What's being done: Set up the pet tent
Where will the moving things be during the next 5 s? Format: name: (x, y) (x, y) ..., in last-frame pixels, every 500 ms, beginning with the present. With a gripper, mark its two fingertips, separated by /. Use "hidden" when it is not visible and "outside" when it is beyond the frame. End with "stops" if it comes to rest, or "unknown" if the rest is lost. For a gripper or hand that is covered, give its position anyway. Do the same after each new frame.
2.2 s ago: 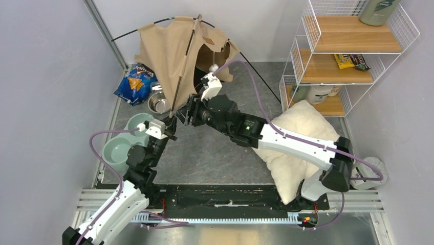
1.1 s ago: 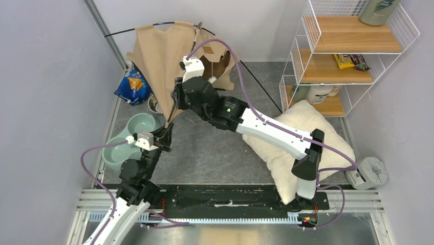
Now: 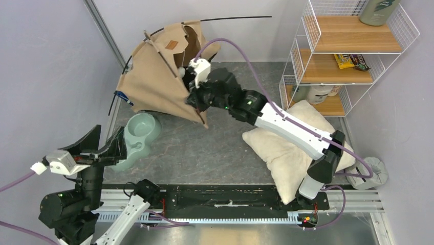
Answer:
tan fabric pet tent: (165, 74) (206, 77) (212, 90) (213, 99) (214, 98) (216, 97) (218, 96) (229, 88) (234, 95) (235, 89) (235, 90)
robot's left gripper: (101, 123)/(122, 124) (119, 114)/(139, 114) (144, 99)/(165, 99) (142, 104)/(161, 103) (120, 120)/(138, 115) (109, 128)/(128, 122) (108, 131)/(127, 126) (137, 129)/(155, 127) (166, 124)/(179, 127) (170, 123)/(182, 130) (179, 120)/(190, 127)
robot's right gripper: (187, 100)/(187, 100) (241, 101)/(241, 101) (251, 118)/(261, 112) (222, 112)/(233, 110) (158, 118)/(175, 119) (150, 110)/(162, 112) (165, 110)/(165, 110) (174, 95)/(174, 95) (183, 108)/(183, 108) (188, 102)/(188, 102) (188, 101)/(188, 101)

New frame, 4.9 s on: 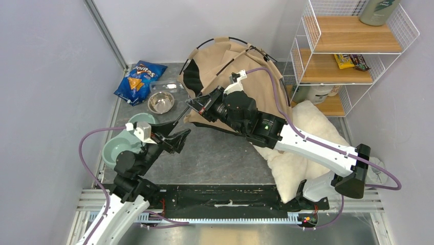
robot's left gripper: (178, 121)/(189, 128) (176, 115)/(191, 124) (187, 118)/(187, 119) (186, 120)/(186, 120) (185, 125)/(185, 125) stops
robot's right gripper: (188, 101)/(188, 101) (187, 101)/(187, 101) (187, 100)/(187, 100) (189, 99)/(189, 99) (196, 94)/(196, 94) (196, 97)/(196, 97) (197, 99)/(197, 99) (200, 99)/(200, 99) (195, 99)/(195, 99) (196, 101)/(196, 101) (189, 104)/(189, 104)

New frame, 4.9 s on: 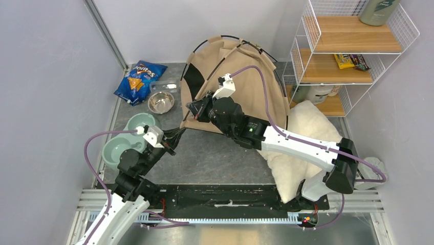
tan fabric pet tent: (235, 91) (235, 91) (233, 93) (223, 103) (222, 104) (222, 104) (221, 103) (217, 91) (196, 87) (188, 97) (186, 100)
robot's left gripper: (185, 127)/(185, 127) (185, 128)/(185, 128) (183, 129)/(185, 131) (159, 122)/(169, 128) (152, 116)/(163, 120) (149, 114)/(162, 118) (147, 114)/(160, 117) (137, 111)/(153, 114) (145, 107)/(160, 112) (161, 115)/(173, 118) (182, 99)/(192, 99)
robot's right gripper: (189, 105)/(189, 105) (187, 106)/(187, 106) (183, 112)/(183, 112) (175, 134)/(184, 132) (196, 135)/(210, 127) (232, 77)/(251, 68) (241, 79)/(242, 78) (244, 76)/(244, 76) (214, 75)/(214, 75) (190, 85)/(200, 84) (217, 80)/(231, 80)

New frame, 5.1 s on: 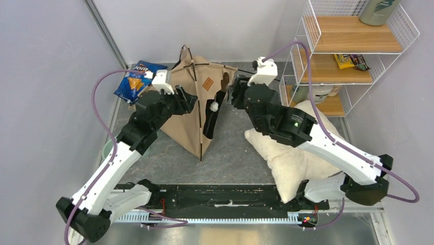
tan fabric pet tent: (186, 100) (186, 98) (186, 93) (178, 86) (174, 81) (173, 79) (184, 85) (196, 85) (208, 82) (215, 81) (219, 81)
robot's left gripper: (186, 96)/(196, 96) (196, 90)/(202, 90) (197, 81)/(197, 81) (181, 67)/(181, 67) (155, 61)/(155, 61) (149, 60)/(149, 60) (171, 68)/(171, 68) (191, 59)/(191, 59) (181, 46)/(194, 54) (176, 75)/(188, 77) (171, 88)/(184, 89)
robot's right gripper: (228, 86)/(242, 87) (241, 99)/(255, 101) (239, 98)/(255, 99) (224, 98)/(241, 93) (228, 97)/(248, 88) (245, 96)/(266, 84) (249, 122)/(254, 117) (245, 124)/(245, 124) (232, 118)/(232, 118) (213, 108)/(221, 110) (215, 140)/(228, 137)

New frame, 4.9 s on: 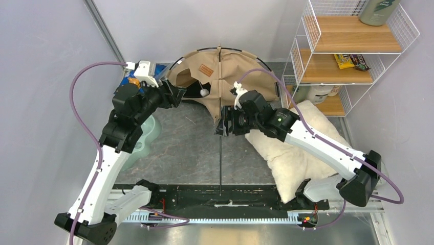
robot's left gripper: (172, 87)/(185, 88) (169, 97)/(182, 98) (173, 105)/(185, 105) (174, 106)/(185, 106) (180, 109)/(190, 109) (195, 116)/(202, 115) (210, 123)/(216, 123) (217, 119)/(217, 119) (216, 113)/(216, 113) stops
robot's right gripper: (215, 133)/(228, 131) (215, 169)/(222, 165) (214, 172)/(221, 168) (219, 170)/(228, 166) (217, 164)/(217, 164) (214, 151)/(214, 151) (207, 151)/(207, 151) (208, 158)/(213, 157) (206, 176)/(209, 174) (203, 165)/(208, 163) (208, 160)/(211, 159)

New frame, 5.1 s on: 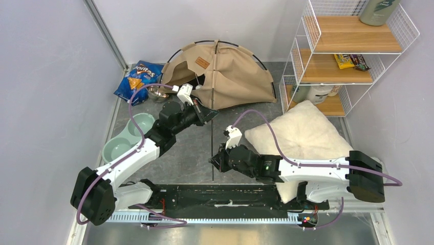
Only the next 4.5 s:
tan fabric pet tent: (218, 74) (218, 74) (218, 73) (218, 72) (218, 72) (218, 71) (217, 71) (216, 70) (212, 70) (209, 70)
robot's left gripper: (218, 111)/(218, 111) (206, 105)/(218, 106) (192, 110)/(204, 111) (200, 110)/(211, 115) (202, 106)/(209, 108) (205, 104)/(209, 105) (208, 105)/(208, 105) (207, 108)/(207, 108) (199, 120)/(199, 120) (195, 126)/(195, 126)
robot's right gripper: (210, 160)/(210, 159) (212, 159)/(212, 159) (211, 155)/(211, 155) (210, 154)/(210, 154) (209, 153)/(209, 153) (208, 152)/(208, 152) (208, 152)/(208, 152) (206, 148)/(206, 148) (199, 131)/(199, 131) (199, 116)/(199, 116)

